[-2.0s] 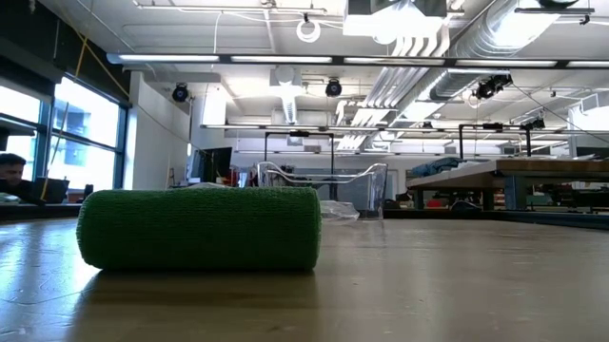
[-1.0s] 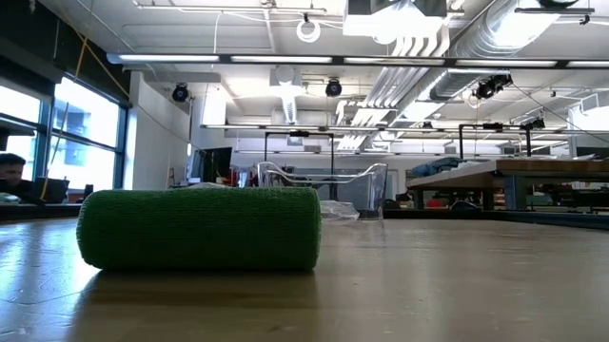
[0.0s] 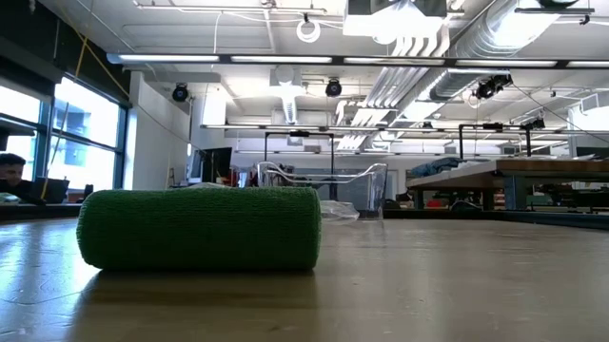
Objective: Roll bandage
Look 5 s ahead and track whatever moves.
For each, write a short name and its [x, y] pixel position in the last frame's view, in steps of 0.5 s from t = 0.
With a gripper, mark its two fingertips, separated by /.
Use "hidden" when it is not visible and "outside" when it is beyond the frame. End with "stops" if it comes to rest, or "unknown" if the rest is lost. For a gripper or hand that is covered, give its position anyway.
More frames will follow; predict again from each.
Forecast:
robot's left gripper: outside outside outside outside outside outside outside outside outside outside [213, 11]/[203, 2]
robot's right gripper: outside outside outside outside outside outside outside outside outside outside [439, 259]/[424, 253]

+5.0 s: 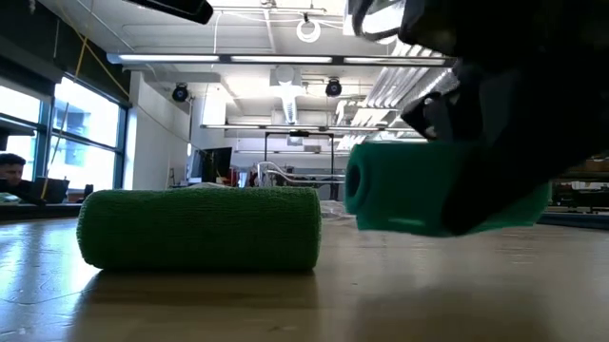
teal bandage roll: [447, 187] [465, 215] [478, 236] [473, 236] stops
clear plastic zipper bag: [309, 210] [309, 210] [309, 210] [311, 210] [329, 204] [382, 184] [435, 164] [466, 152] hidden hidden hidden
robot's left gripper: [213, 11]/[203, 2] [215, 15]/[207, 4] [253, 70]/[259, 65] [269, 181]/[276, 184] [331, 189]/[340, 183] [264, 190]/[272, 191] [234, 134]/[243, 130] outside outside outside outside
robot's right gripper: [439, 259]/[424, 253] [465, 247]/[416, 230] [465, 143]/[423, 144] [460, 148]/[448, 146] [420, 141]/[406, 147] [370, 251]/[355, 234] [383, 242]/[382, 240] outside outside outside outside

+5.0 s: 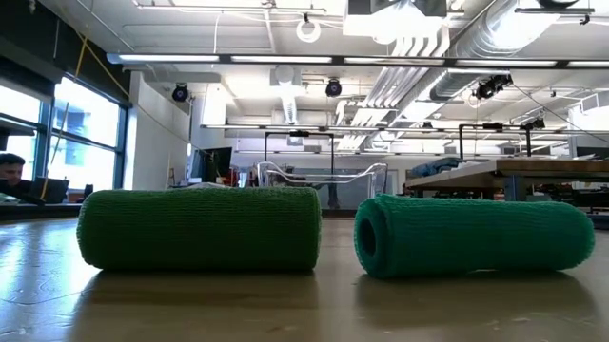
clear plastic zipper bag: hidden hidden hidden hidden hidden hidden hidden hidden hidden [437, 68] [423, 74]

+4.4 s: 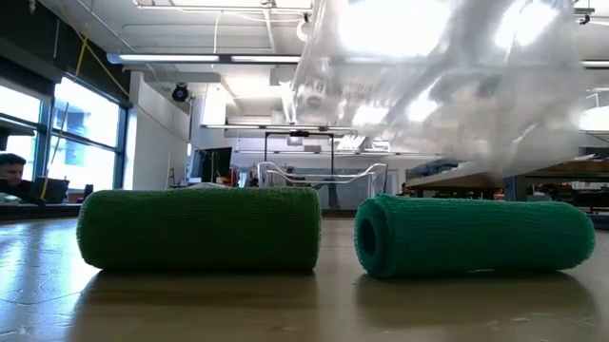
teal bandage roll: [473, 236] [482, 236] [491, 236] [499, 235] [474, 237] stops
clear plastic zipper bag: [440, 66] [426, 73] [412, 79] [342, 72] [328, 72] [325, 72] [290, 72] [303, 72] [316, 72] [324, 72] [325, 70]
robot's right gripper: outside outside outside outside [487, 7]/[487, 7] outside outside/[403, 19] [430, 24]/[428, 26] outside outside/[401, 8] [434, 16]/[428, 21]

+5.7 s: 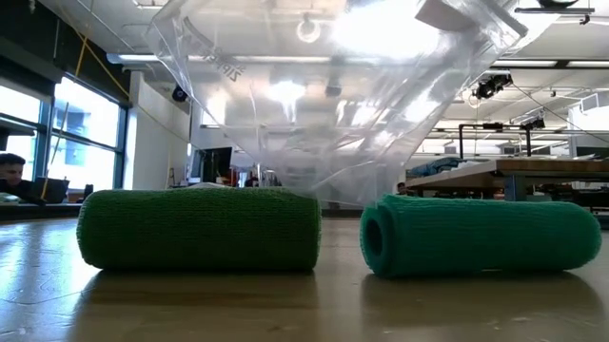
clear plastic zipper bag: [328, 70] [330, 68] [332, 65] [333, 65] [336, 72] [339, 72] [344, 70] [349, 68] [345, 68] [332, 71] [295, 65]
robot's right gripper: outside outside [464, 35]/[462, 36] outside outside outside outside outside outside outside outside

